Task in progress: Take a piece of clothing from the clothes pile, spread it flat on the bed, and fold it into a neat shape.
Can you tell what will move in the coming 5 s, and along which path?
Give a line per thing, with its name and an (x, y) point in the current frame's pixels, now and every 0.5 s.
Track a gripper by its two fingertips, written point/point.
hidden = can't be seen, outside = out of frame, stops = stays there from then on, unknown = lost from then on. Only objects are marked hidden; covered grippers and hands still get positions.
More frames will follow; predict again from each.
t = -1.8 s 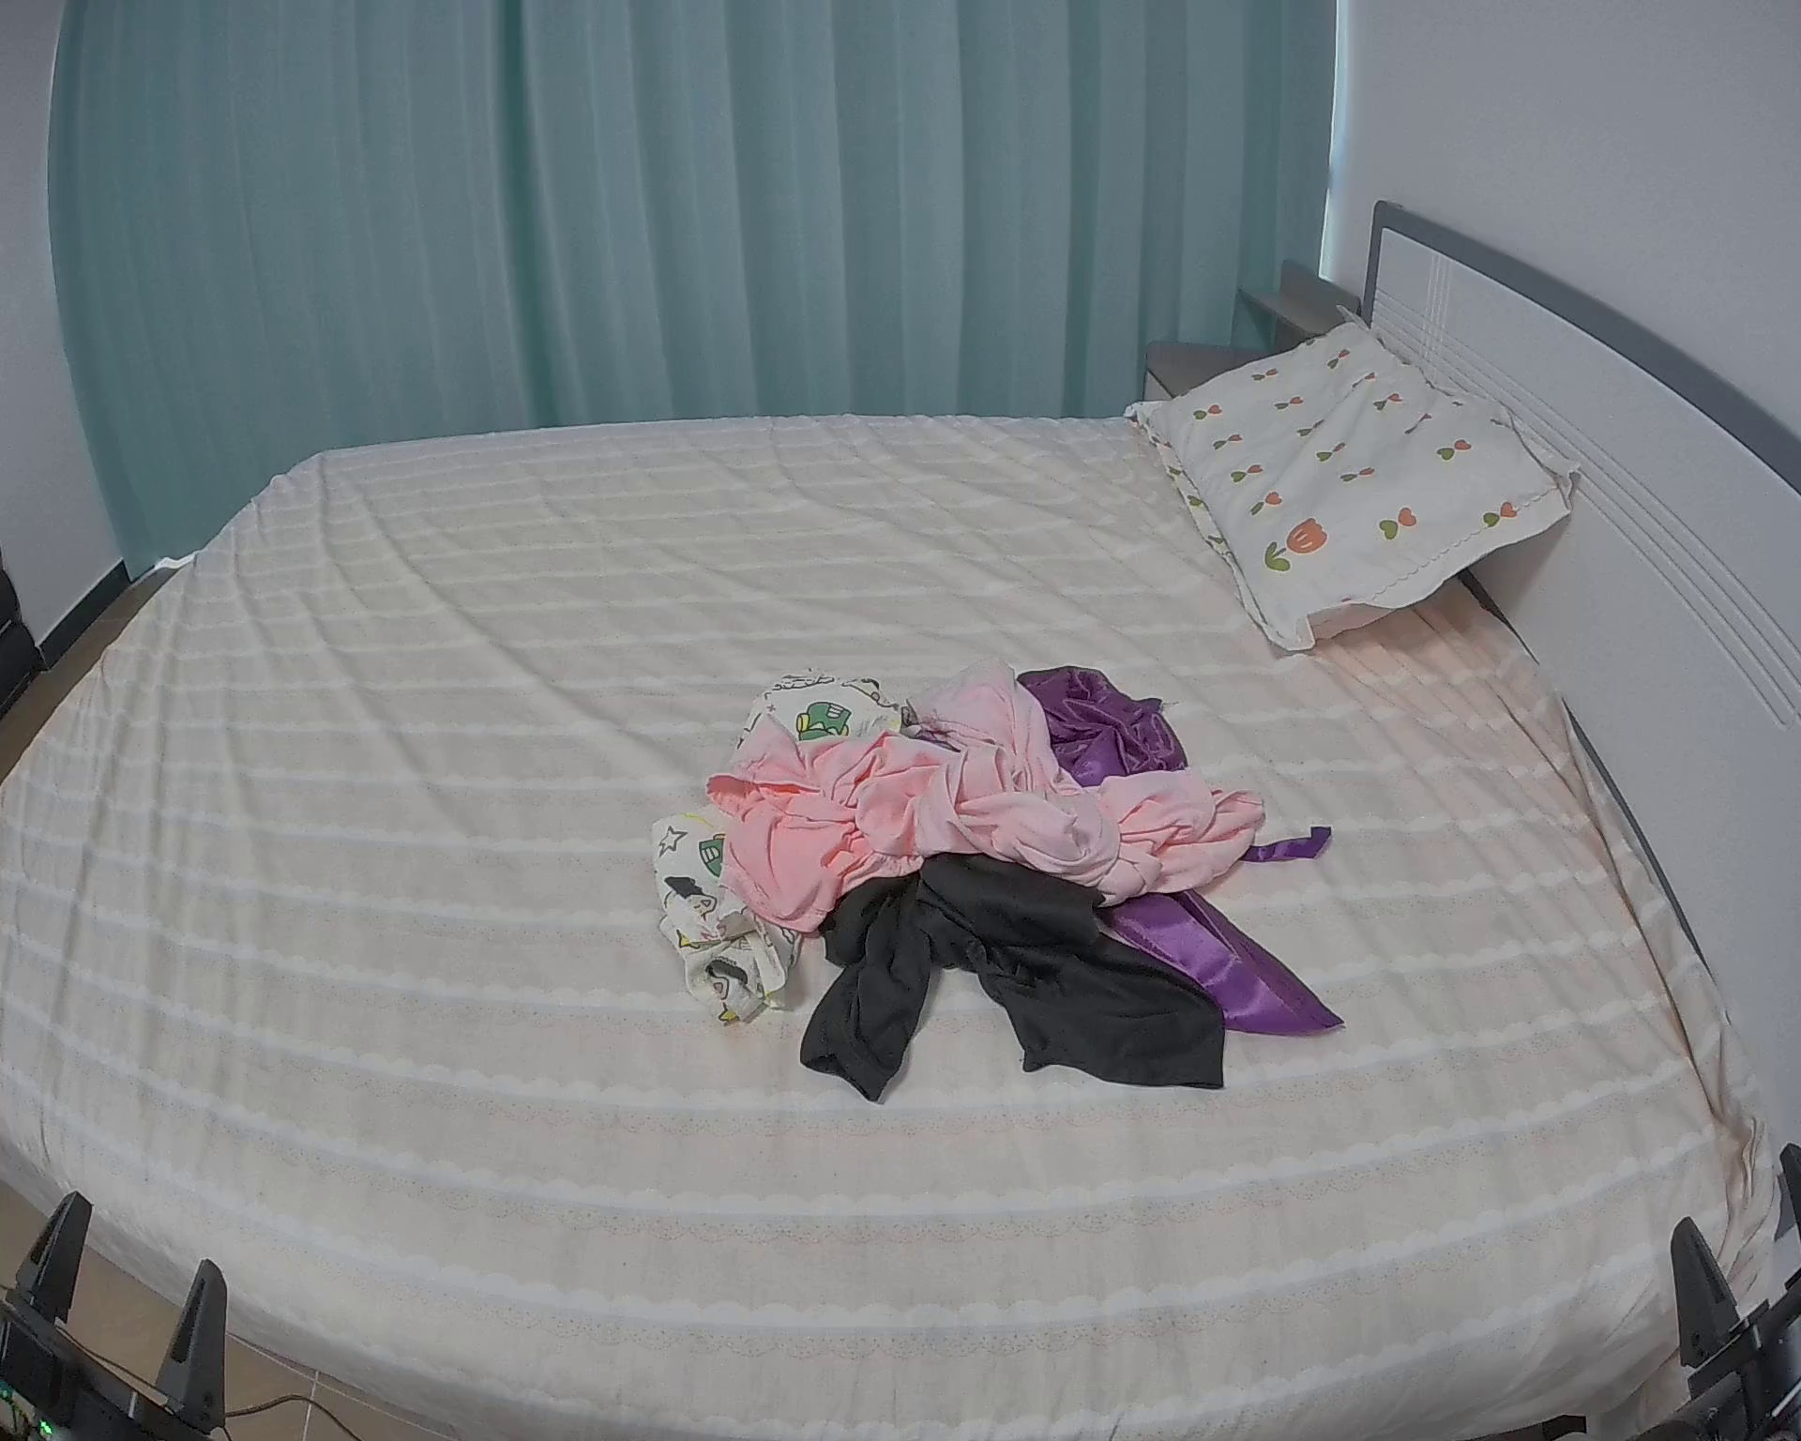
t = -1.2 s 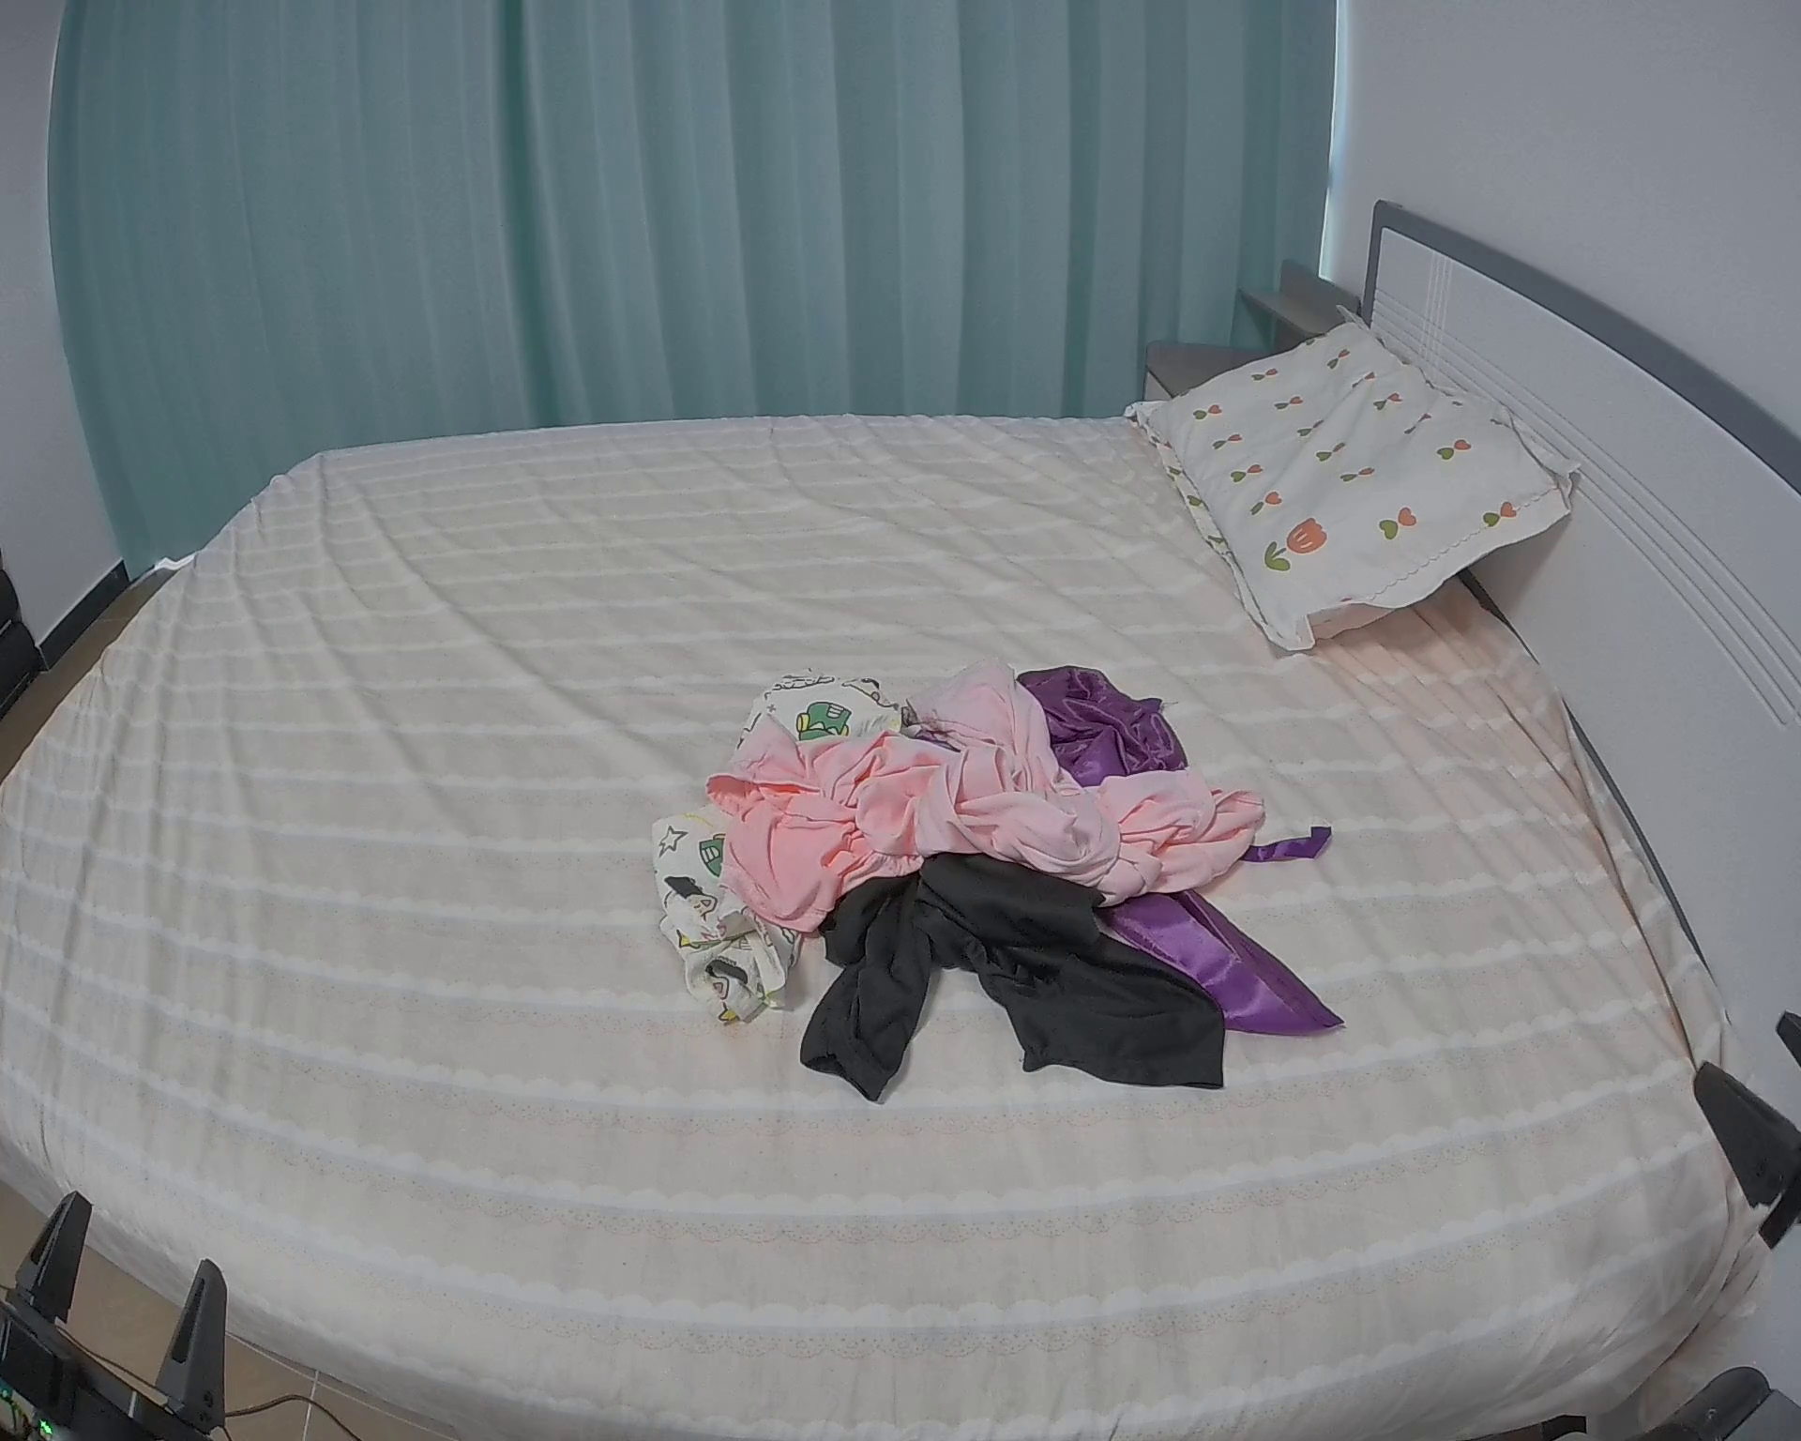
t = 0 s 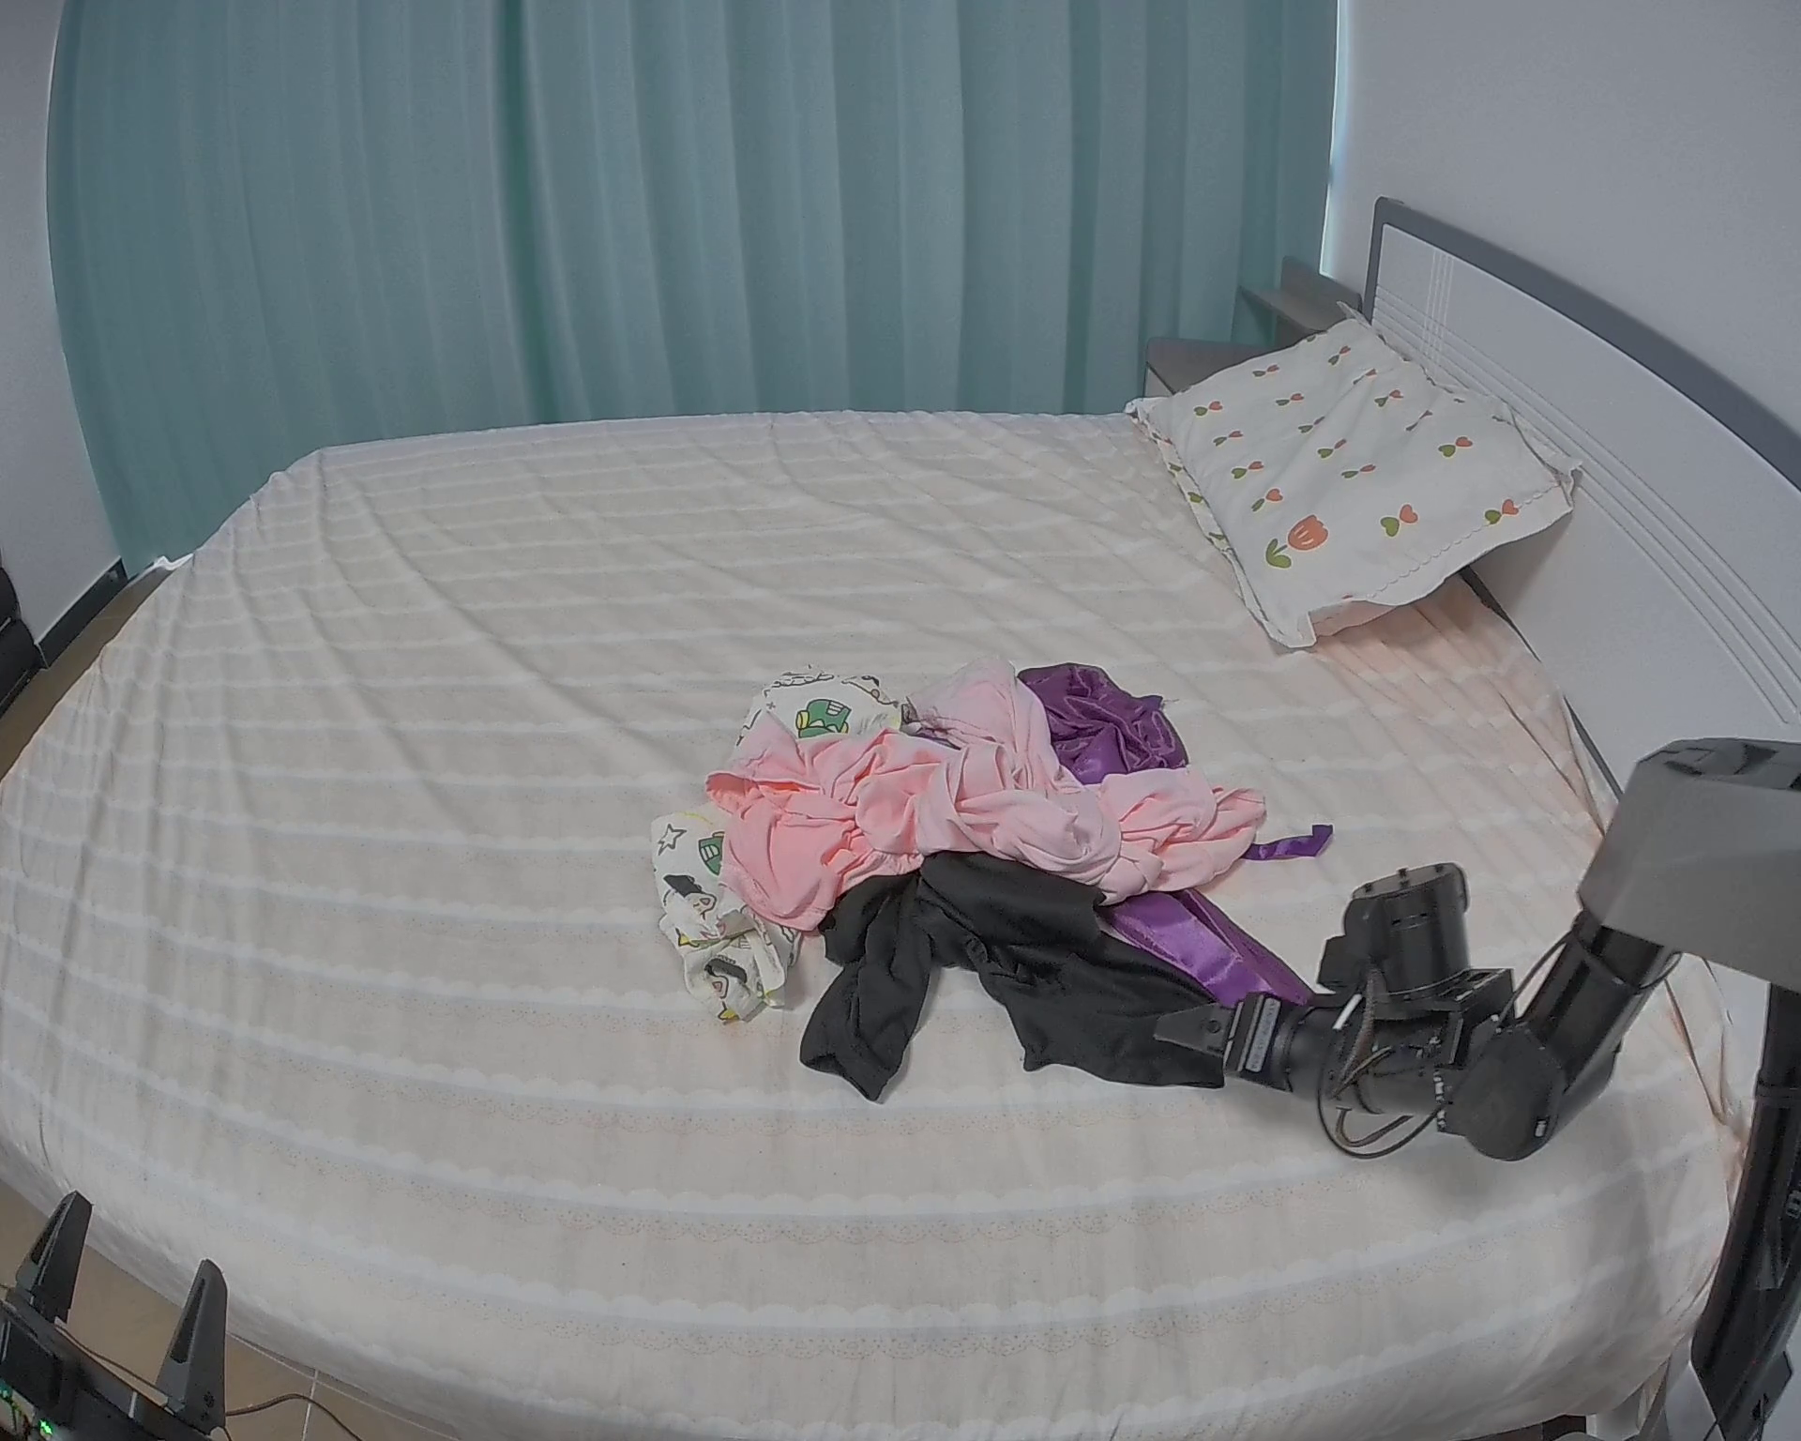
black T-shirt: (1007, 971) (1007, 971) (1007, 973) (1009, 974) (1010, 974) (1010, 974) (1011, 975) (1014, 978) (1018, 981) (1011, 967) (978, 913)
robot's left gripper: (84, 1199)/(211, 1267) (85, 1199)/(212, 1267) (84, 1199)/(212, 1267) (89, 1199)/(221, 1275) (48, 1106)/(163, 1186) (289, 1087)/(412, 1141) (558, 1093)/(702, 1094) (786, 1066)/(920, 1041) (813, 1027)/(914, 1003) (827, 998)/(837, 995) (741, 759)/(751, 751)
robot's right gripper: (1165, 1022)/(1265, 1057) (1097, 1012)/(1201, 1044) (1148, 1043)/(1155, 1046) (1171, 1031)/(1176, 1036) (1181, 1041)/(1186, 1045) (1182, 1039)/(1187, 1043) (1179, 1045)/(1184, 1049) (1193, 1056)/(1198, 1061) (1194, 1069)/(1199, 1073) (1190, 1018)/(1195, 1022) (1299, 765)/(1300, 770)

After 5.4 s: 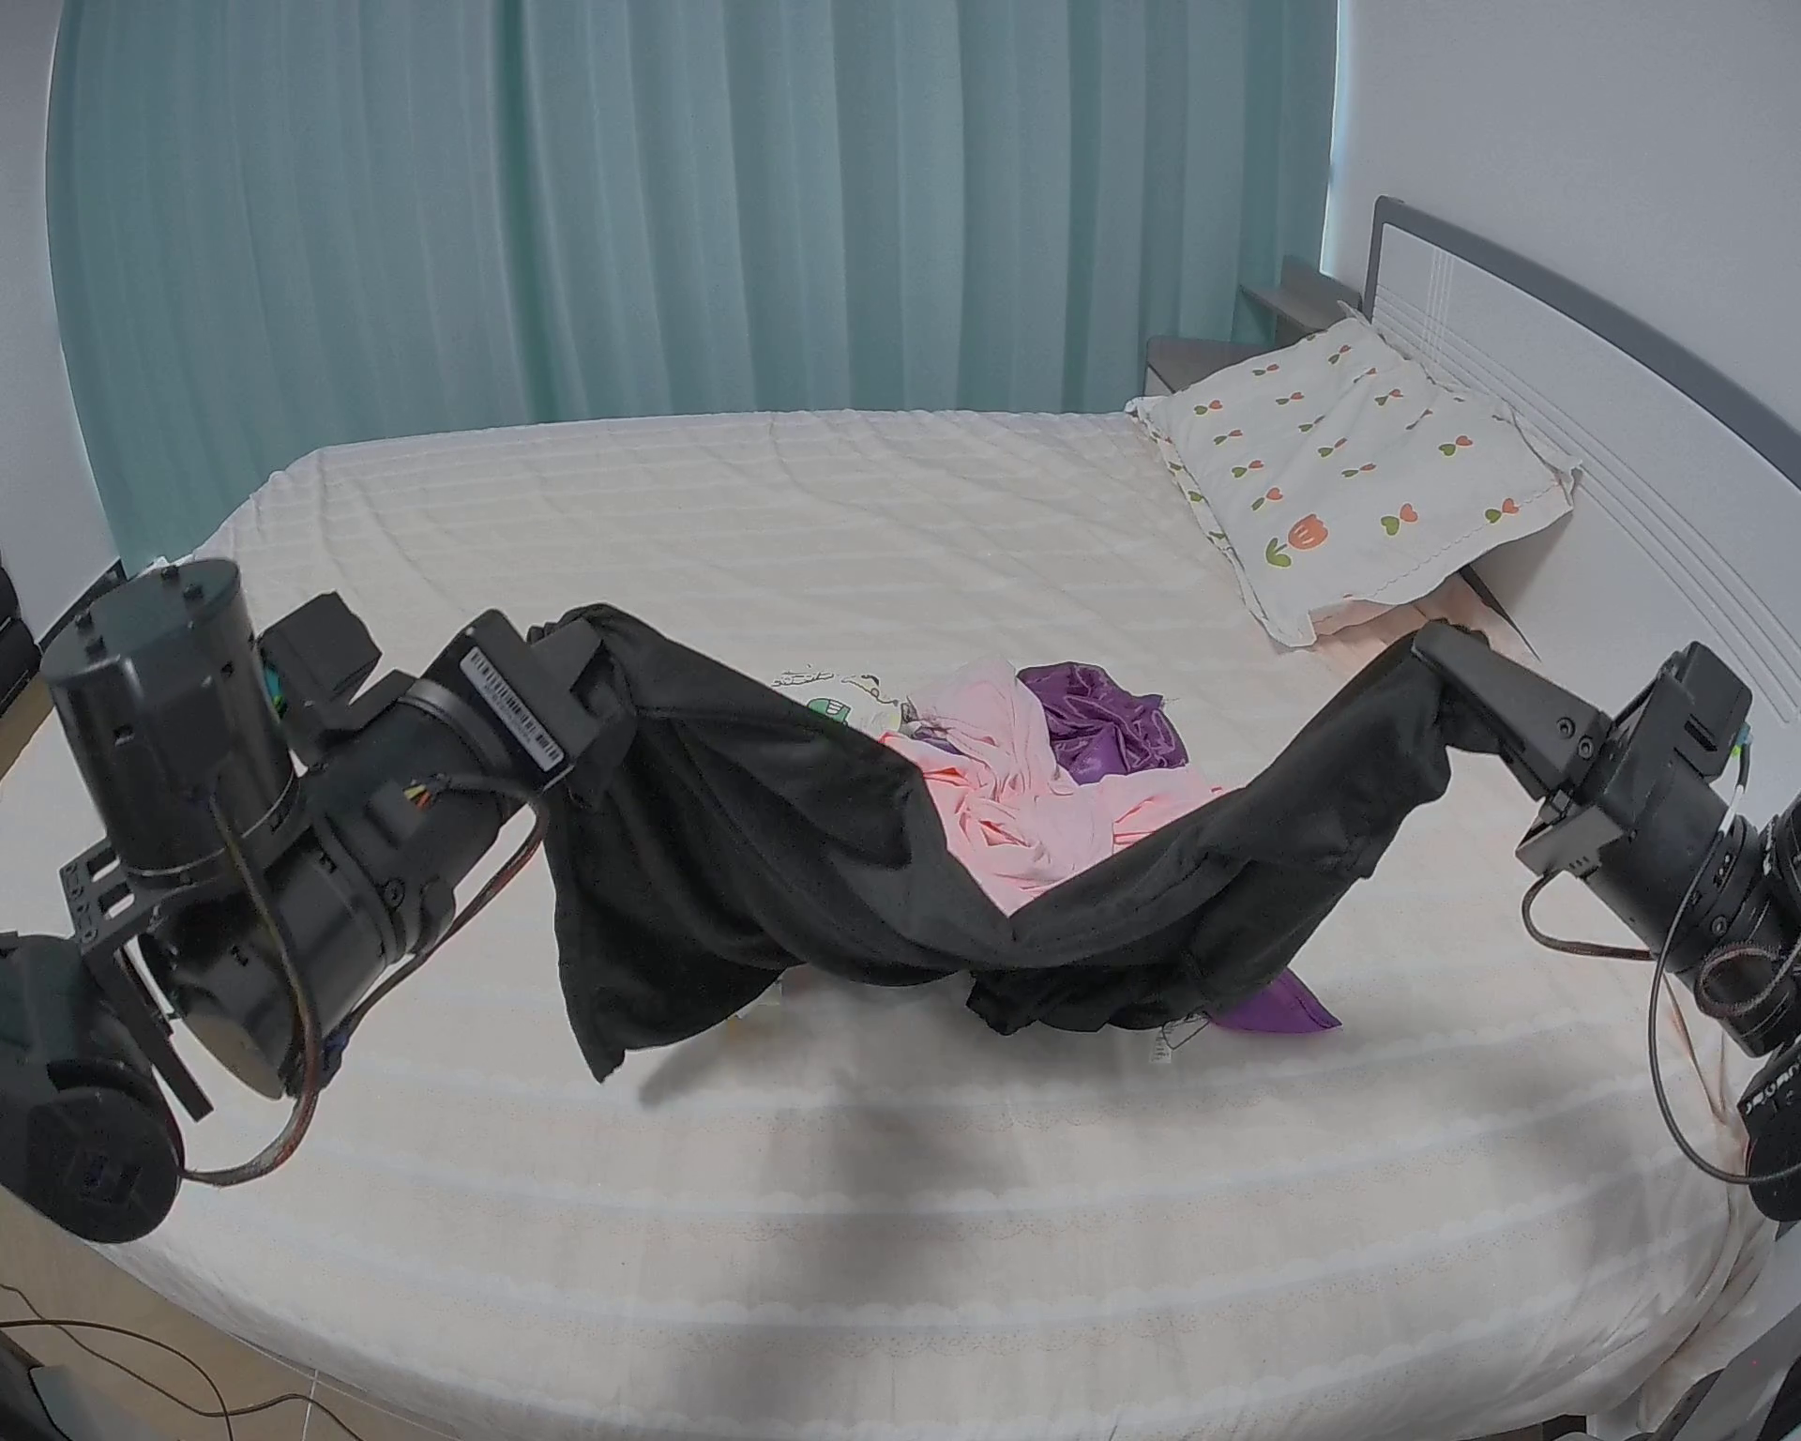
black T-shirt: (951, 870) (965, 899) (979, 928) (989, 951) (985, 950) (982, 963) (968, 991) (968, 998) (968, 1006) (968, 1017) (975, 994)
robot's left gripper: (580, 648)/(590, 639) (602, 804)/(610, 795) (613, 850)/(621, 841) (618, 860)/(627, 852) (596, 849)/(605, 840) (594, 848)/(602, 840) (572, 830)/(580, 821) (571, 831)/(579, 822) (571, 836)/(579, 828) (574, 852)/(582, 844) (587, 865)/(596, 858)
robot's right gripper: (1427, 634)/(1425, 641) (1362, 758)/(1361, 763) (1349, 783)/(1348, 788) (1347, 786)/(1346, 791) (1344, 792)/(1344, 797) (1338, 760)/(1339, 765) (1350, 750)/(1351, 755) (1348, 752)/(1350, 757) (1338, 764)/(1339, 769) (1335, 769)/(1337, 774) (1335, 799)/(1338, 803)

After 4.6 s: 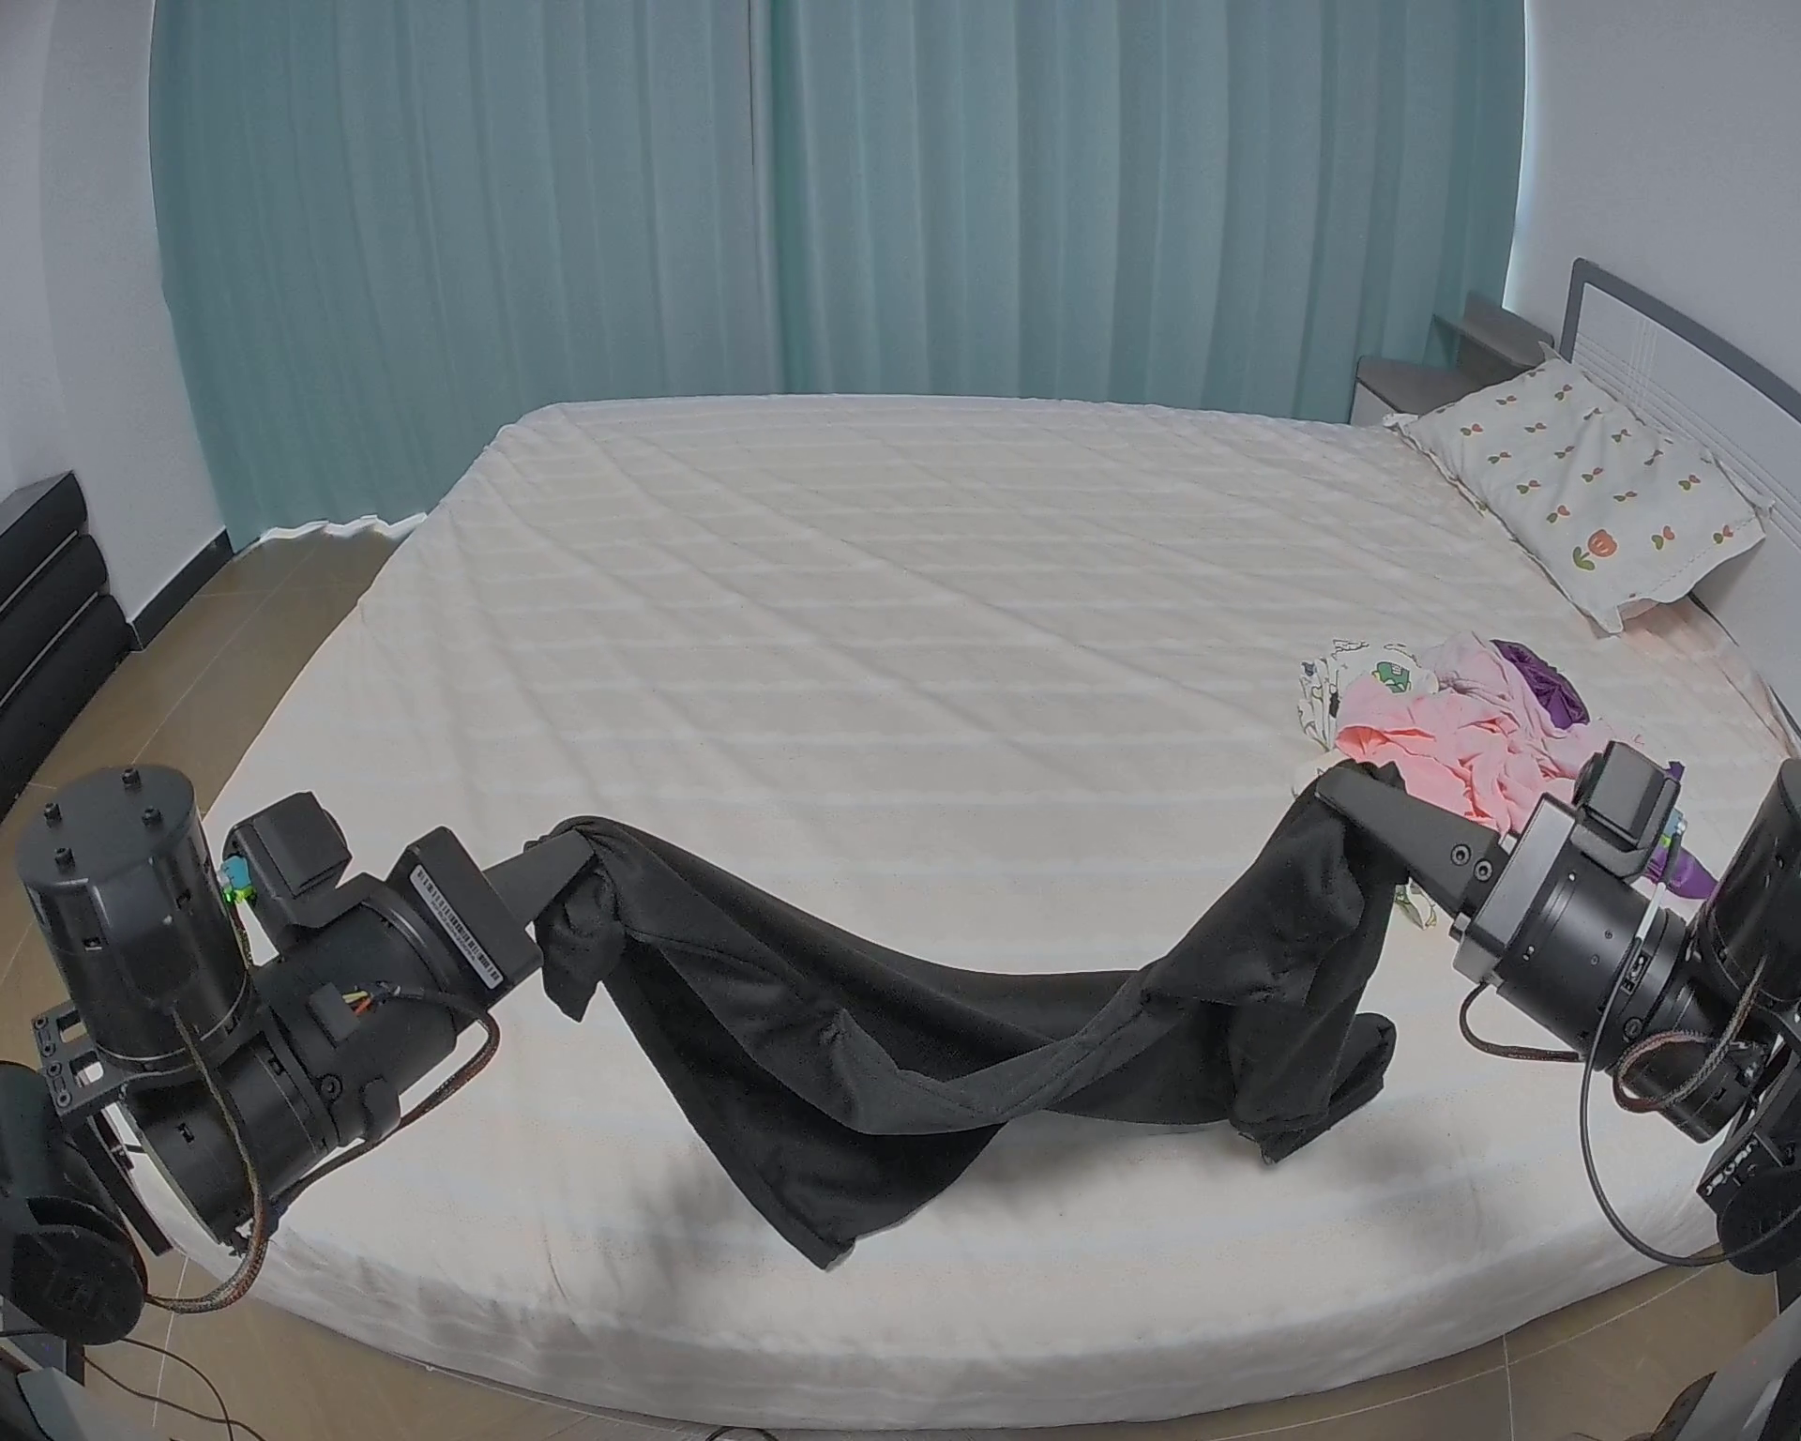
black T-shirt: (968, 1019) (977, 988) (985, 957) (1026, 851) (1055, 781) (1037, 860) (1020, 939) (1010, 1017) (1006, 1067) stops
robot's left gripper: (576, 857)/(585, 849) (592, 866)/(600, 858) (554, 801)/(562, 792) (504, 556)/(512, 541) (604, 582)/(613, 571) (623, 605)/(632, 594) (654, 659)/(662, 650) (679, 725)/(696, 703) (610, 814)/(693, 705) (603, 889)/(689, 786) (593, 964)/(684, 861)
robot's right gripper: (1333, 777)/(1335, 781) (1344, 797)/(1346, 801) (1468, 697)/(1468, 701) (1594, 177)/(1595, 188) (1420, 231)/(1424, 240) (1346, 327)/(1351, 335) (1307, 418)/(1311, 425) (1252, 529)/(1266, 547) (1236, 616)/(1309, 702) (1262, 681)/(1342, 756) (1283, 739)/(1351, 829)

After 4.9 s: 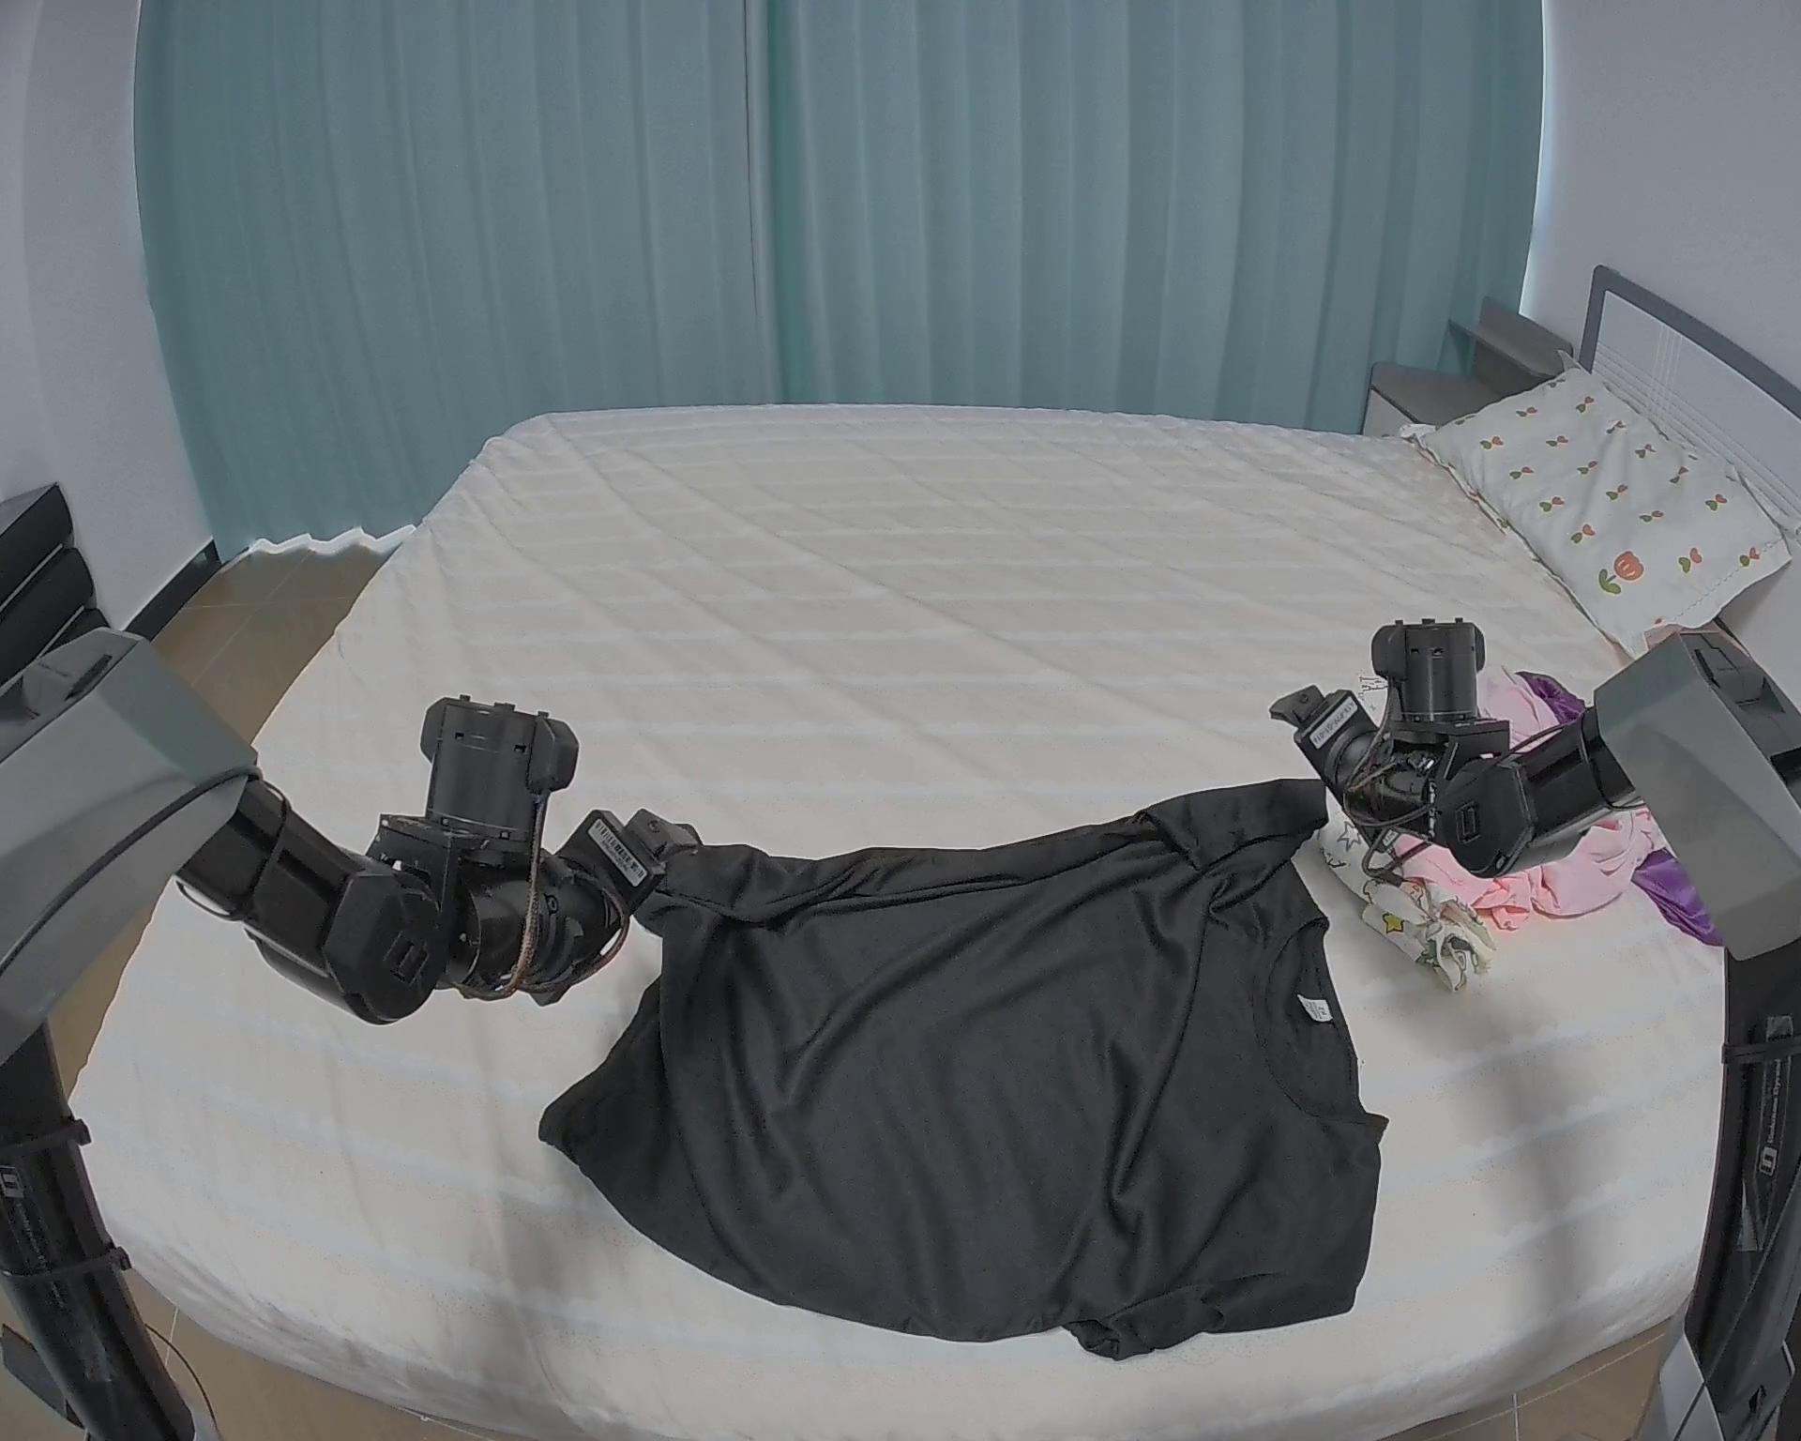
black T-shirt: (1002, 1072) (1002, 1072) (1002, 1072) (1000, 1028) (997, 983) (996, 965) (989, 969) (973, 976) (968, 963) (954, 915) (946, 906)
robot's left gripper: (600, 951)/(690, 848) (565, 1043)/(660, 938) (546, 1176)/(644, 1087) (547, 1192)/(643, 1103) (568, 1108)/(646, 1003) (592, 1045)/(646, 973) (582, 1115)/(588, 1111) (524, 1137)/(529, 1133) (513, 1105)/(518, 1100) (503, 1040)/(507, 1034) (509, 1053)/(513, 1047)
robot's right gripper: (1281, 712)/(1346, 804) (1298, 864)/(1376, 942) (1340, 986)/(1424, 1049) (1330, 1009)/(1416, 1070) (1318, 1013)/(1406, 1072) (1299, 1018)/(1389, 1074) (1289, 1063)/(1383, 1111) (1268, 1079)/(1358, 1124) (1304, 1023)/(1309, 1027) (1294, 851)/(1298, 855) (1230, 809)/(1285, 866)

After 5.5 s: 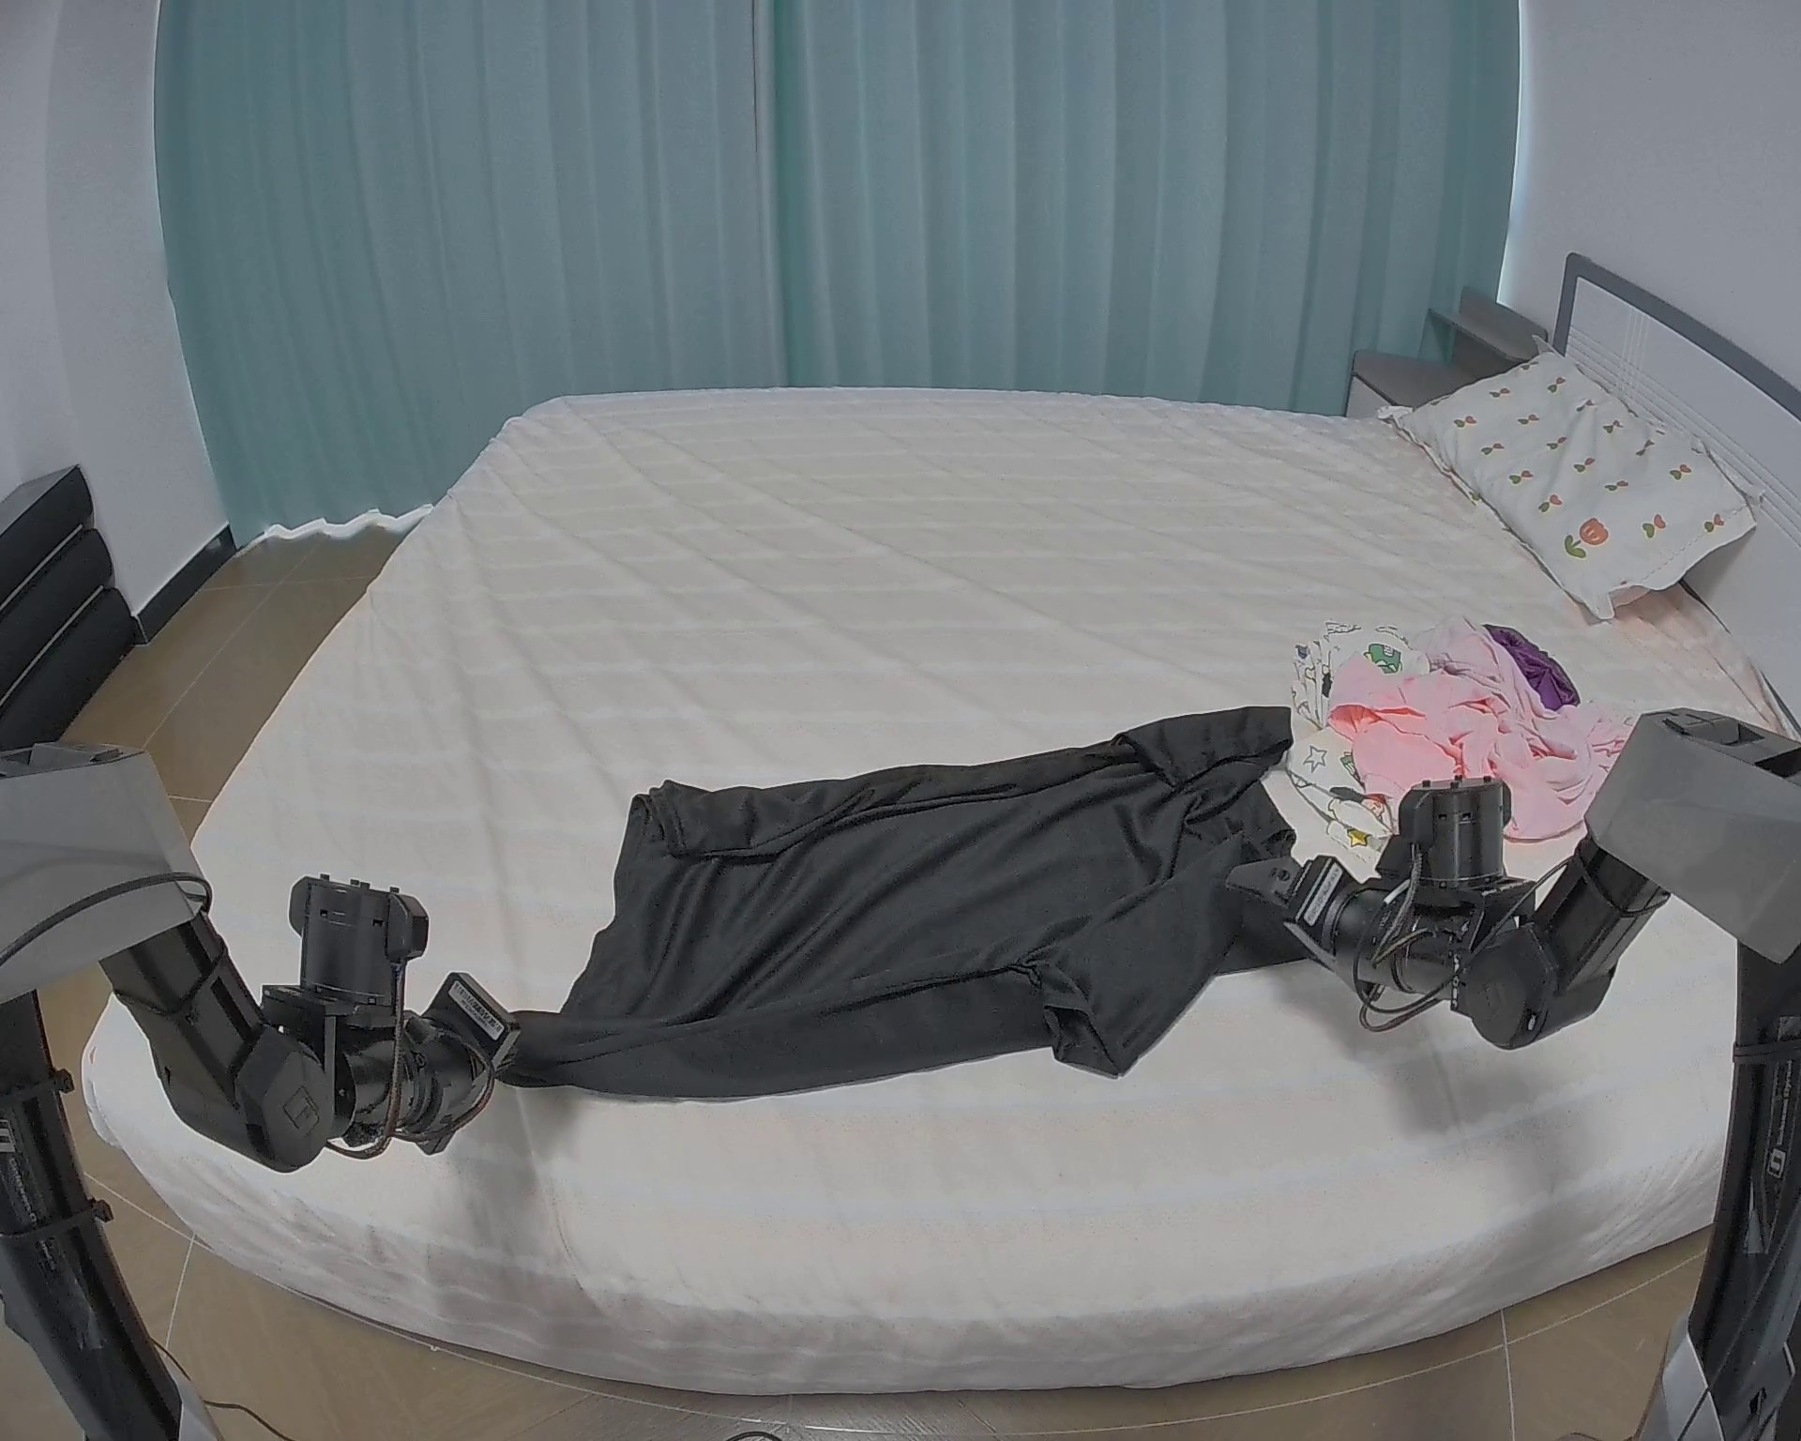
black T-shirt: (946, 906) (946, 906) (946, 906) (962, 917) (974, 977) (985, 1023) (993, 1030) stops
robot's left gripper: (510, 1056)/(513, 1050) (510, 1057)/(514, 1051) (510, 1054)/(514, 1049) (506, 1063)/(511, 1057) (493, 1174)/(499, 1170) (523, 1252)/(530, 1249) (486, 1307)/(616, 1268) (530, 1240)/(660, 1190) (593, 1254)/(715, 1204) (637, 1278)/(643, 1276) (566, 1298)/(573, 1296)
robot's right gripper: (1235, 877)/(1306, 945) (1119, 970)/(1205, 1031) (1145, 991)/(1163, 1003) (1222, 998)/(1227, 1002) (1376, 1079)/(1381, 1081) (1421, 1174)/(1427, 1175) (1356, 1173)/(1454, 1195) (1361, 1090)/(1455, 1121) (1337, 1085)/(1429, 1122) (1332, 1104)/(1425, 1140) (1336, 1112)/(1429, 1148)

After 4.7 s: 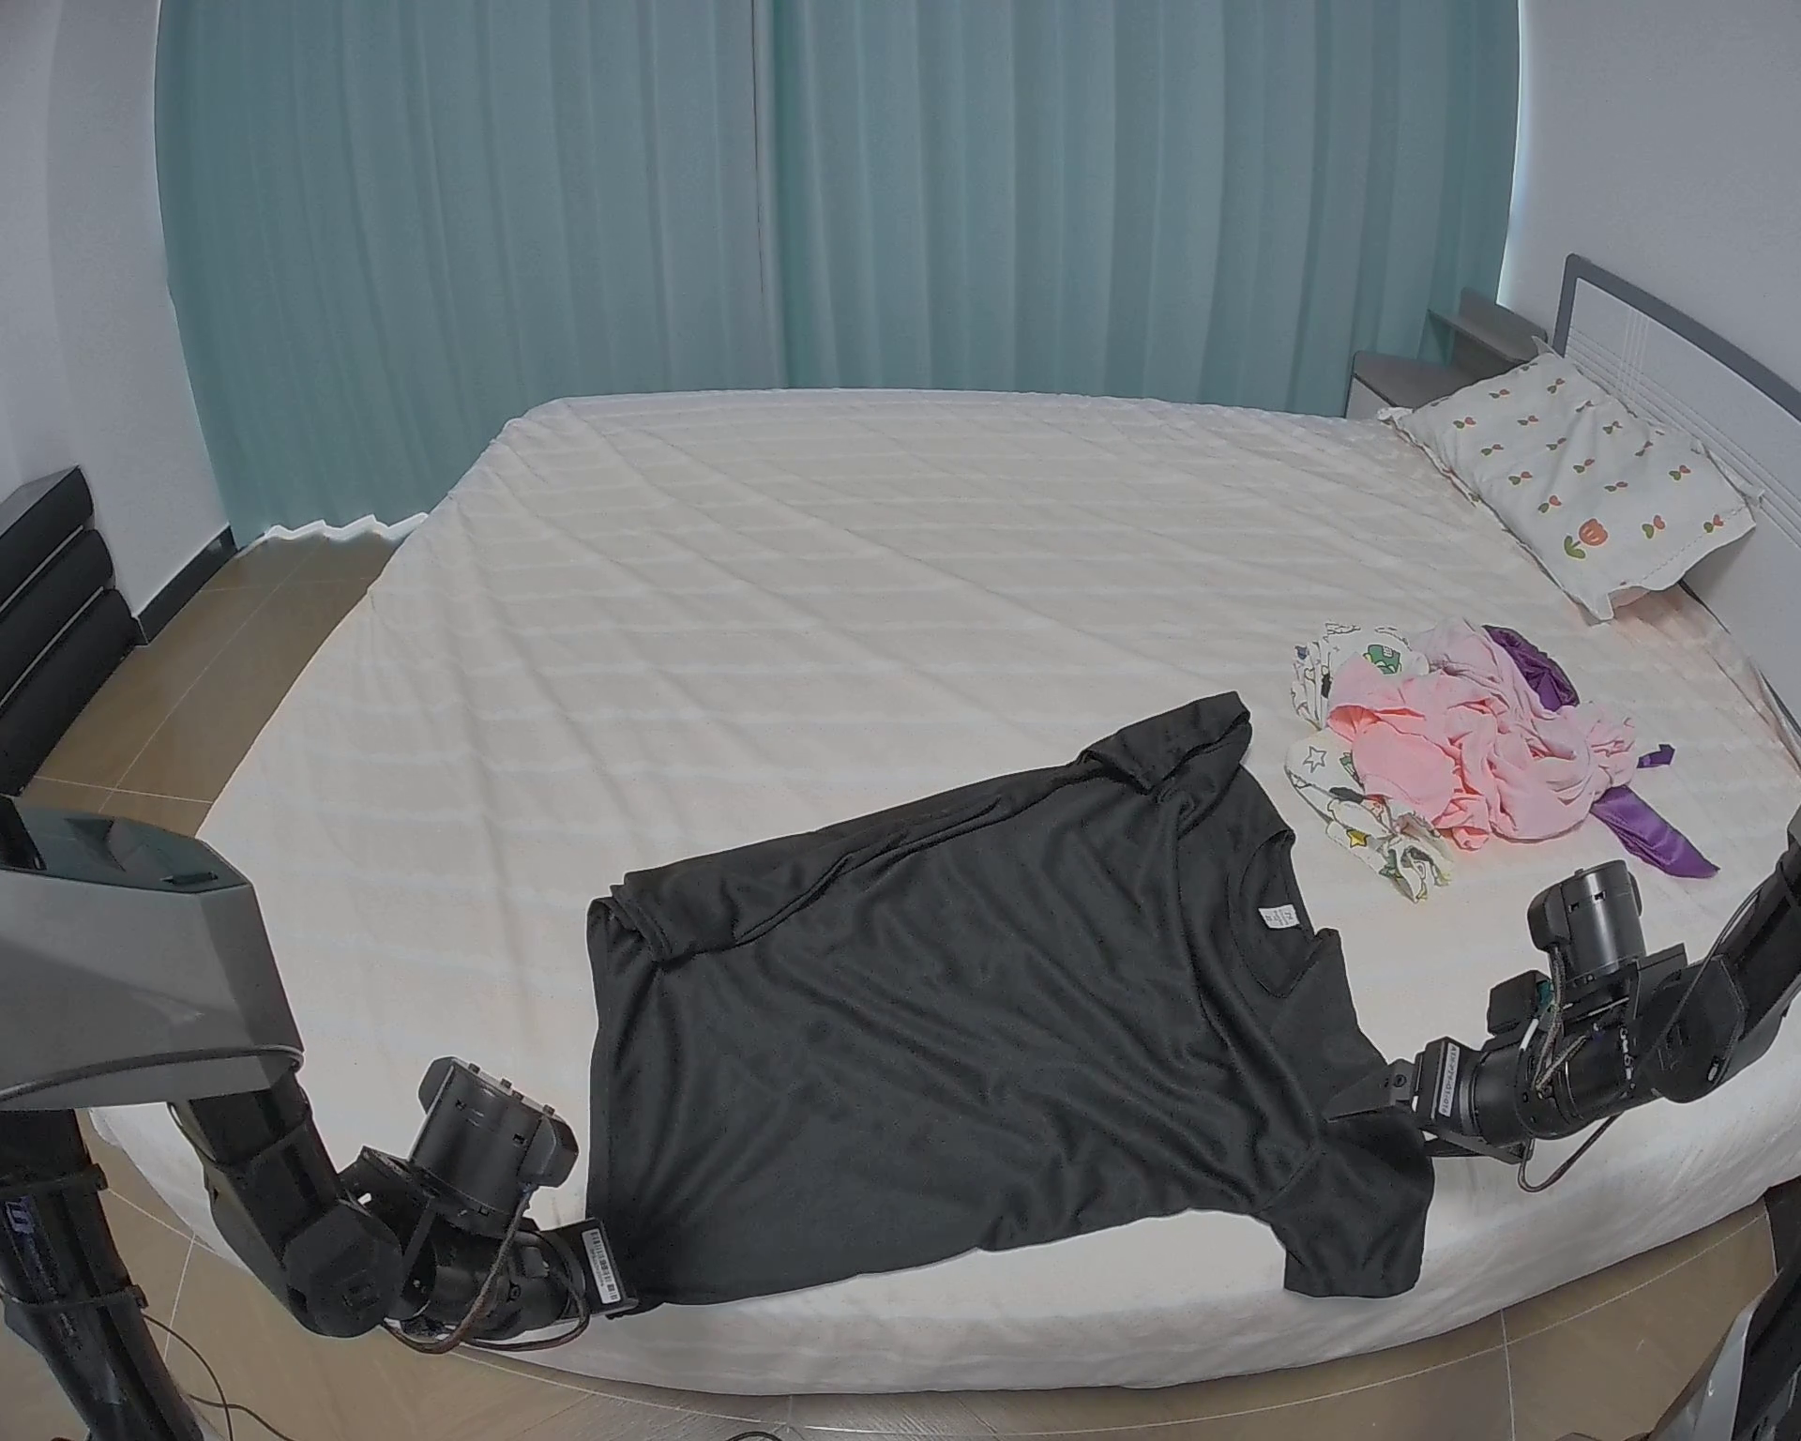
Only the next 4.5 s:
black T-shirt: (993, 1036) (988, 1044) (988, 1044) (992, 1093) (997, 1143) (999, 1166) (992, 1161) (979, 1142) (970, 1129) (965, 1125)
robot's left gripper: (609, 1288)/(616, 1286) (555, 1289)/(565, 1287) (515, 1271)/(642, 1237) (532, 1186)/(645, 1119) (533, 1173)/(645, 1103) (560, 1093)/(663, 1006) (618, 1016)/(630, 1007) (541, 921)/(546, 916) (537, 942)/(586, 896) (517, 902)/(600, 818)

